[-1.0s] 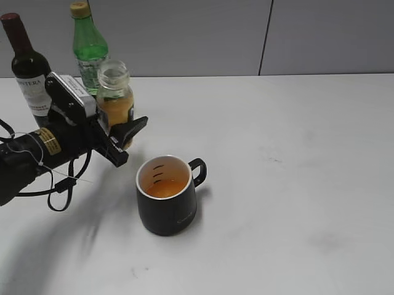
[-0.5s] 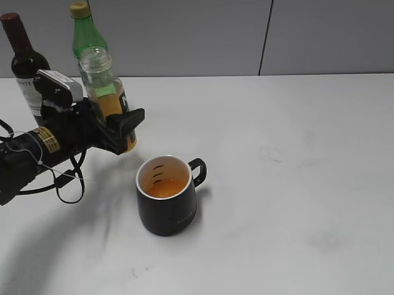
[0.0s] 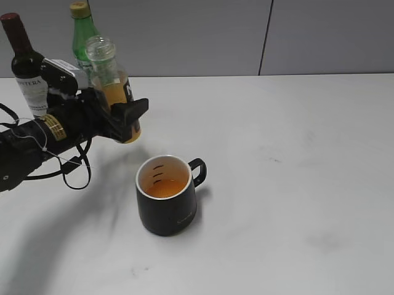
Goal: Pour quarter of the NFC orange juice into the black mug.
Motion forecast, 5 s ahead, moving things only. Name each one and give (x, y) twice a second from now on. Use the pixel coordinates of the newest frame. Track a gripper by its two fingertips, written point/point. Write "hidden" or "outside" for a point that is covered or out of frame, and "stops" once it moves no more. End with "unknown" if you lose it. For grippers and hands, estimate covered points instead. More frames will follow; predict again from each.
clear orange juice bottle: (114, 92) (131, 94) (145, 102) stops
robot's left gripper: (128, 89)/(147, 103) (147, 92)/(165, 105) (156, 101)/(173, 113) (157, 101)/(175, 113) (154, 97)/(176, 112) (147, 101)/(172, 117) (128, 118)/(154, 134) (104, 111)/(133, 127) (51, 128)/(83, 145) outside/(13, 159) outside

